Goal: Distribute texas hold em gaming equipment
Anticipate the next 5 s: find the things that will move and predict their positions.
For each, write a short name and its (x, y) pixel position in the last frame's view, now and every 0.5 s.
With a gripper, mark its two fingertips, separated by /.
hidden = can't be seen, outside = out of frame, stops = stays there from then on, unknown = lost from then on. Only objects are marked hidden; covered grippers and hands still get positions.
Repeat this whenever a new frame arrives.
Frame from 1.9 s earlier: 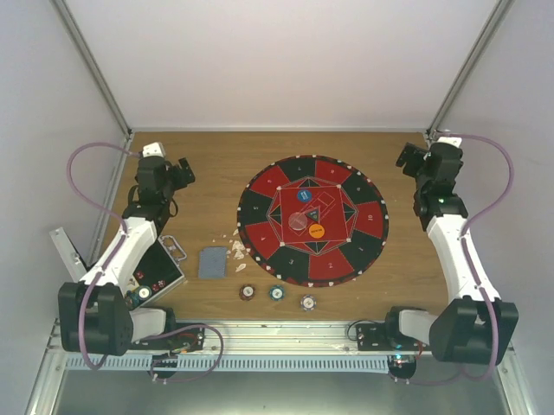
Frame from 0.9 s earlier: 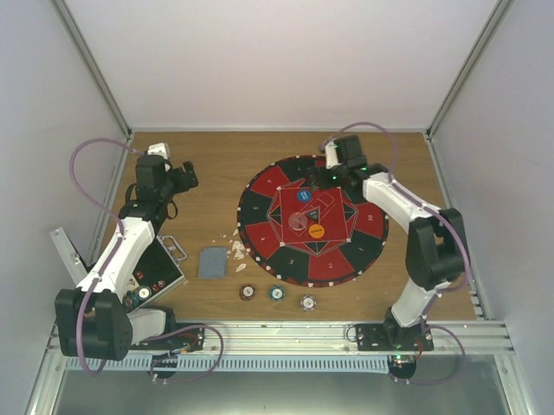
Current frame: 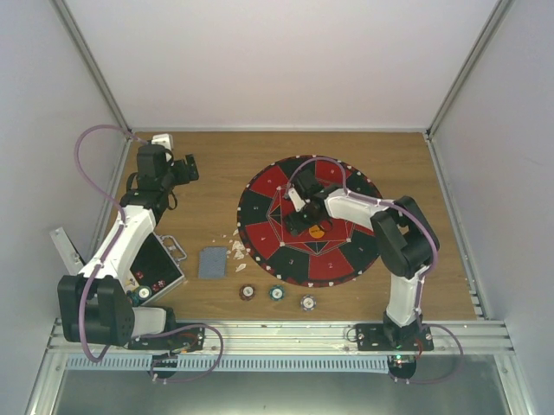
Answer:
robot's right gripper: (288, 230)/(307, 218) (288, 231)/(307, 219) (290, 229)/(304, 219) (292, 220)/(306, 210) (311, 253)/(327, 246) (310, 257)/(328, 250) (309, 214)/(335, 209) (308, 215)/(331, 210) (307, 230)/(326, 223) (312, 236)/(328, 230) (332, 221)/(346, 218)

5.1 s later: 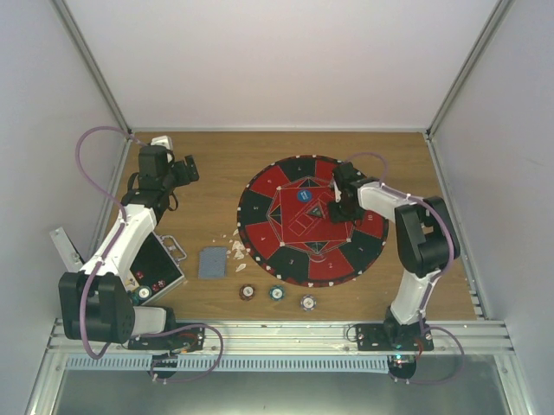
black triangular all-in marker: (316, 212) (316, 212) (316, 212) hidden hidden (339, 249) stops
blue small blind button: (304, 195) (304, 195) (304, 195) (304, 195) (304, 195) (304, 195) (304, 195) (304, 195) (303, 196) (296, 202) (286, 210)
robot's left gripper: (160, 167)/(191, 160) (158, 169)/(190, 161) (158, 170)/(190, 163) (160, 171)/(191, 164) (162, 173)/(193, 165) (163, 173)/(194, 166) (162, 173)/(193, 165) (158, 171)/(189, 162) (158, 173)/(189, 164) (159, 176)/(190, 168) (160, 180)/(191, 171)
robot's right gripper: (333, 219)/(346, 216) (315, 194)/(336, 189) (306, 205)/(324, 201) (319, 225)/(333, 221) (328, 239)/(342, 236) (330, 246)/(344, 244) (312, 200)/(329, 199) (306, 189)/(318, 192) (301, 187)/(312, 191) (290, 196)/(300, 198) (278, 208)/(288, 208)

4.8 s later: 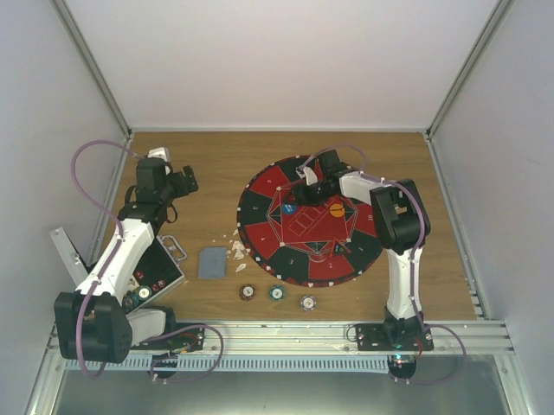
blue small blind button: (288, 207) (281, 214) (277, 218) stops
robot's left gripper: (160, 179)/(191, 170) (160, 180)/(190, 172) (158, 180)/(189, 171) (159, 184)/(190, 176) (159, 187)/(190, 179) (159, 188)/(190, 180) stops
robot's right gripper: (283, 203)/(293, 204) (270, 214)/(280, 213) (270, 202)/(288, 197) (285, 258)/(305, 239) (296, 307)/(315, 282) (301, 312)/(318, 290) (304, 310)/(316, 294) (305, 308)/(314, 298) (305, 295)/(315, 286) (317, 270)/(328, 265) (313, 275)/(324, 270)

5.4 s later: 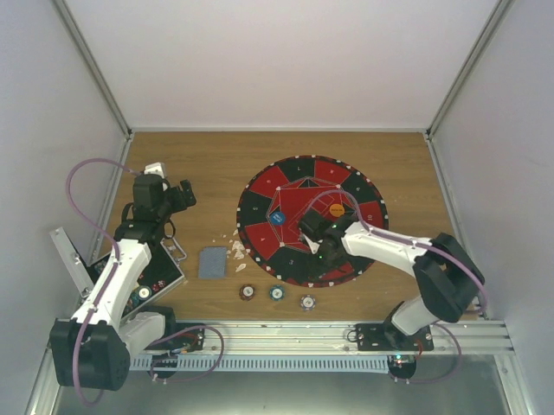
purple and white poker chips: (307, 303) (307, 303) hidden hidden hidden hidden hidden hidden hidden (256, 221) (256, 221)
robot's right gripper: (310, 275)/(326, 266) (299, 299)/(315, 283) (298, 309)/(313, 291) (302, 307)/(314, 293) (303, 309)/(314, 296) (304, 309)/(313, 298) (297, 279)/(306, 270) (272, 242)/(281, 234) (250, 224)/(259, 216) (248, 228)/(264, 213) (295, 271)/(315, 253)

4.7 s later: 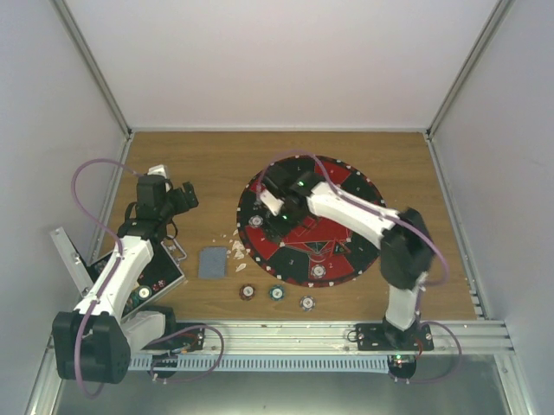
purple and white poker chips: (307, 303) (307, 303) hidden hidden hidden hidden hidden hidden hidden (355, 199) (355, 199)
robot's right gripper: (269, 240)/(288, 222) (298, 298)/(317, 278) (296, 314)/(315, 293) (298, 315)/(313, 299) (299, 313)/(312, 301) (301, 311)/(310, 303) (301, 297)/(311, 289) (323, 241)/(334, 237) (347, 207)/(359, 205) (350, 203)/(361, 201) (344, 198)/(366, 195)

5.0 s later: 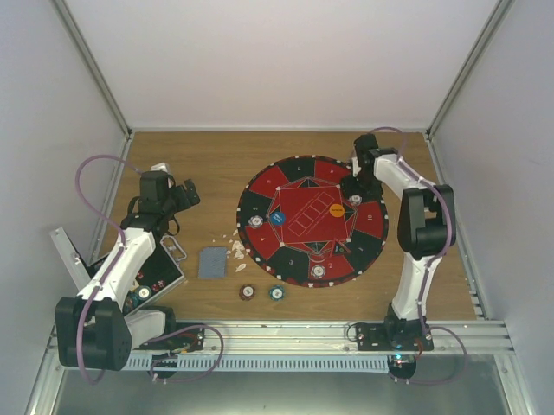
robot's right gripper: (343, 197)/(365, 194) (280, 260)/(296, 241) (267, 298)/(276, 271) (269, 304)/(276, 277) (272, 304)/(277, 281) (274, 302)/(278, 285) (275, 300)/(278, 287) (275, 296)/(279, 284) (314, 273)/(324, 266) (328, 264)/(339, 260) (329, 269)/(340, 265)

